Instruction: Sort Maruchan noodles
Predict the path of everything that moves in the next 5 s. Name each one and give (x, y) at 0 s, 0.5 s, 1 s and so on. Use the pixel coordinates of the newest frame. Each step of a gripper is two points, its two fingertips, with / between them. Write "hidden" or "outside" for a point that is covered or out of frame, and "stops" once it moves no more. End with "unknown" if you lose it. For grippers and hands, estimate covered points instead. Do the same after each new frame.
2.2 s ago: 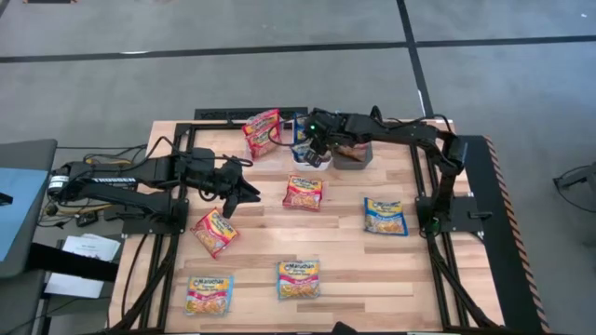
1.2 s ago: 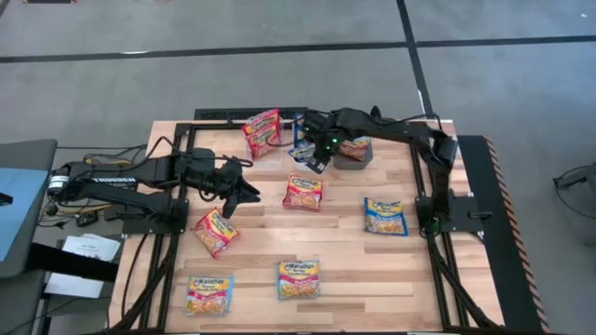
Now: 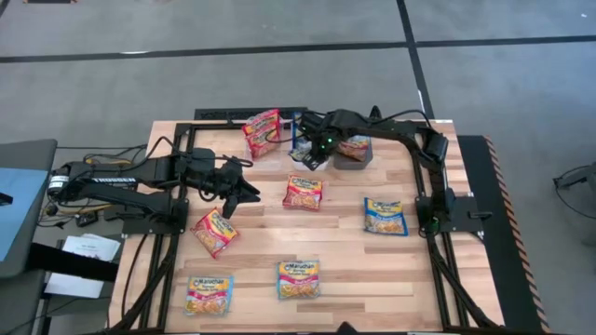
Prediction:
robot's left gripper: (260, 193)/(260, 199) (260, 193)/(260, 199) (260, 192)/(260, 198) (260, 191)/(261, 197) (258, 202)/(258, 207) (257, 201)/(257, 206) (244, 192)/(243, 197) stops
robot's right gripper: (316, 159)/(322, 154) (318, 161)/(323, 156) (320, 156)/(325, 151) (327, 177)/(331, 170) (346, 191)/(350, 183) (359, 200)/(363, 192) (346, 213)/(351, 205) (319, 219)/(324, 207) (305, 206)/(307, 192) (304, 195)/(307, 182) (303, 198)/(306, 185)

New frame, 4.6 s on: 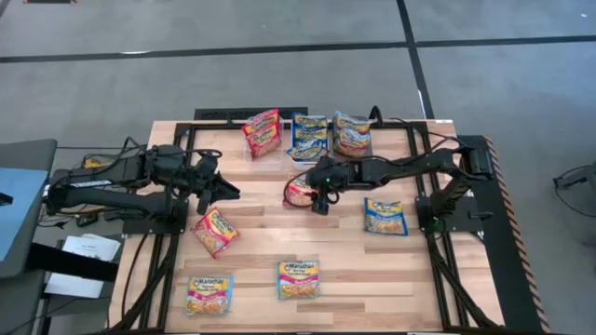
red noodle packet: (303, 193) (302, 193) (299, 194) (299, 195) (301, 198) (303, 205) (302, 210) (290, 209) (278, 205) stops
robot's left gripper: (240, 192)/(240, 196) (240, 192)/(240, 196) (240, 189)/(240, 193) (240, 190)/(240, 193) (240, 191)/(240, 195) (240, 179)/(242, 184) (240, 182)/(241, 187) (237, 189)/(239, 192) (243, 190)/(246, 192) (251, 190)/(255, 192) (262, 194)/(265, 195)
robot's right gripper: (305, 195)/(307, 181) (304, 199)/(307, 187) (307, 205)/(310, 193) (306, 203)/(307, 200) (304, 205)/(304, 205) (305, 210)/(305, 210) (304, 212)/(304, 212) (293, 210)/(293, 210) (279, 208)/(279, 208) stops

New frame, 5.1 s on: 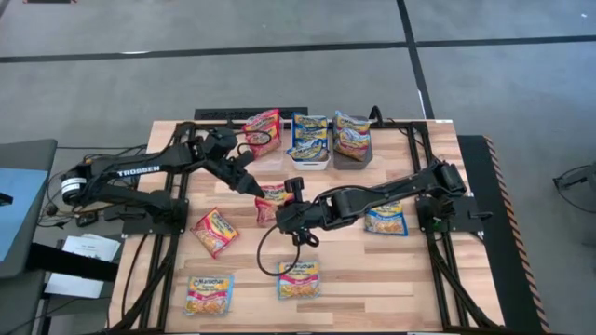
red noodle packet: (274, 205) (271, 207) (270, 208) (270, 208) (270, 200) (269, 183) (267, 165) (264, 148) stops
robot's left gripper: (262, 195)/(265, 196) (262, 200)/(264, 201) (262, 200)/(263, 201) (263, 200)/(263, 200) (264, 197)/(264, 197) (264, 190)/(264, 190) (260, 162)/(260, 162) (253, 140)/(253, 140) (256, 138)/(256, 138) (254, 141)/(254, 141) (256, 145)/(256, 145)
robot's right gripper: (279, 207)/(279, 207) (276, 209)/(276, 209) (274, 206)/(274, 205) (274, 206)/(274, 203) (276, 202)/(276, 195) (293, 190)/(293, 183) (305, 183)/(306, 176) stops

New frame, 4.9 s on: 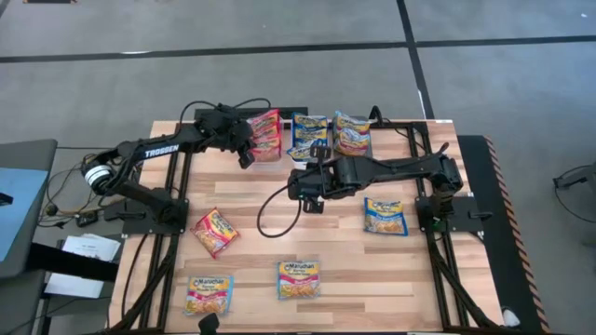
robot's left gripper: (256, 145)/(256, 145) (254, 142)/(257, 146) (252, 135)/(256, 141) (251, 139)/(254, 144) (256, 174)/(257, 180) (257, 195)/(257, 201) (254, 216)/(253, 221) (251, 231)/(249, 236) (253, 240)/(251, 245) (254, 237)/(253, 242) (256, 234)/(255, 240)
robot's right gripper: (306, 178)/(307, 171) (306, 179)/(307, 172) (307, 179)/(308, 172) (330, 182)/(332, 175) (355, 188)/(358, 182) (350, 213)/(354, 207) (327, 234)/(329, 225) (307, 256)/(307, 240) (297, 277)/(296, 261) (298, 286)/(296, 270) (299, 285)/(298, 269)

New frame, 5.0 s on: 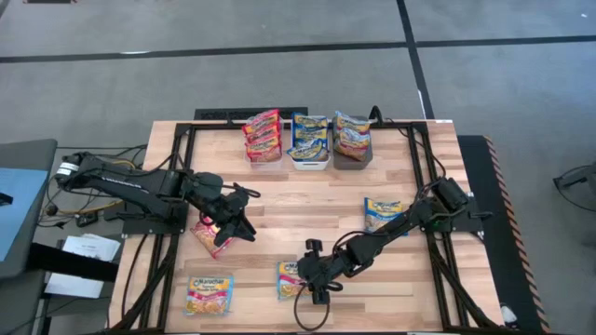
light blue and pink noodle packet: (298, 279) (299, 279) (296, 278) (304, 251) (319, 217) (334, 184) (349, 150) stops
robot's left gripper: (256, 234)/(255, 240) (256, 234)/(254, 240) (256, 234)/(254, 240) (258, 230)/(257, 235) (258, 229)/(257, 235) (259, 229)/(258, 235) (264, 218)/(263, 223) (267, 194)/(267, 199) stops
robot's right gripper: (299, 285)/(298, 269) (301, 280)/(301, 265) (302, 271)/(303, 270) (303, 250)/(303, 250) (312, 221)/(312, 221) (328, 186)/(328, 186) (349, 153)/(349, 153) (359, 139)/(359, 139) (353, 141)/(353, 141) (351, 145)/(351, 145) (353, 147)/(354, 141)

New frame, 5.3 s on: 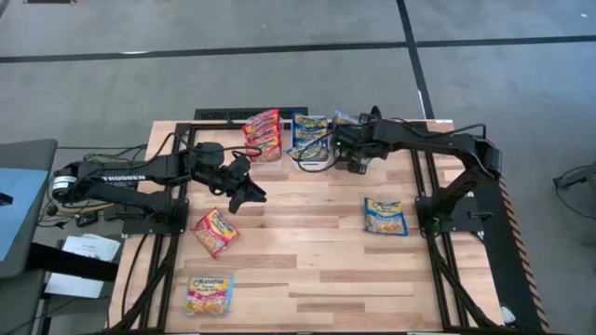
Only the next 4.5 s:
robot's left gripper: (266, 194)/(266, 199) (265, 195)/(265, 200) (265, 195)/(265, 200) (265, 195)/(265, 200) (265, 195)/(265, 200) (265, 193)/(266, 199) (265, 193)/(266, 198) (256, 189)/(256, 195) (244, 185)/(245, 190) (244, 186)/(245, 191)
robot's right gripper: (357, 145)/(359, 138) (359, 159)/(362, 153) (360, 158)/(364, 153) (358, 161)/(361, 156) (362, 161)/(365, 156) (365, 160)/(369, 156) (351, 149)/(355, 145) (345, 163)/(348, 158) (350, 187)/(352, 181) (377, 210)/(379, 204)

